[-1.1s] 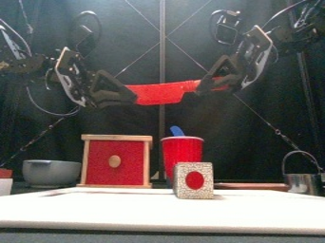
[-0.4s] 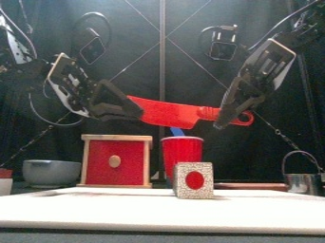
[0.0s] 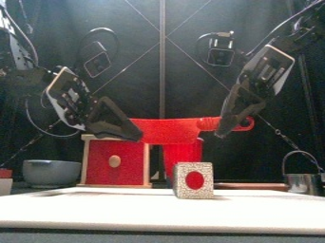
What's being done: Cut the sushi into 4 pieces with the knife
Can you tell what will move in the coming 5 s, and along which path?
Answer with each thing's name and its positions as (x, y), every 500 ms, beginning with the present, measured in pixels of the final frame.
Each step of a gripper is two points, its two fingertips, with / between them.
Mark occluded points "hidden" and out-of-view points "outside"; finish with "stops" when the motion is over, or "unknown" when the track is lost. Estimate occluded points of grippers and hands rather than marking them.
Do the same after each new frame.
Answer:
red plastic knife: (183, 128) (189, 147) (192, 149) (193, 169) (194, 176) (195, 161) (197, 140) (198, 140) (193, 144) (195, 146) (200, 154)
left gripper: (142, 136)/(141, 134) (146, 154)/(145, 152) (149, 157)/(148, 155) (149, 178)/(147, 176) (150, 186)/(149, 183) (153, 167)/(152, 164) (155, 142)/(154, 140) (152, 151)/(150, 148) (149, 159)/(147, 157) (150, 161)/(148, 159) (152, 167)/(150, 164)
right gripper: (219, 136)/(216, 134) (228, 156)/(224, 154) (232, 160)/(229, 158) (236, 181)/(232, 178) (234, 187)/(230, 184) (232, 174)/(229, 171) (235, 156)/(232, 153) (239, 149)/(234, 146) (234, 149)/(230, 147) (238, 153)/(234, 150) (243, 164)/(239, 161)

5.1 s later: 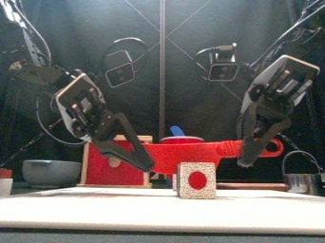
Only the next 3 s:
red plastic knife: (201, 156) (201, 167) (202, 174) (203, 162) (204, 150) (206, 156) (209, 172)
left gripper: (152, 168)/(151, 165) (154, 179)/(152, 176) (155, 185)/(153, 183) (154, 173)/(152, 171) (153, 162)/(151, 159) (152, 168)/(150, 166) (151, 186)/(150, 183)
right gripper: (244, 166)/(240, 164) (243, 180)/(239, 177) (242, 188)/(238, 185) (245, 177)/(241, 174) (248, 166)/(243, 163) (253, 172)/(248, 169) (260, 189)/(255, 186)

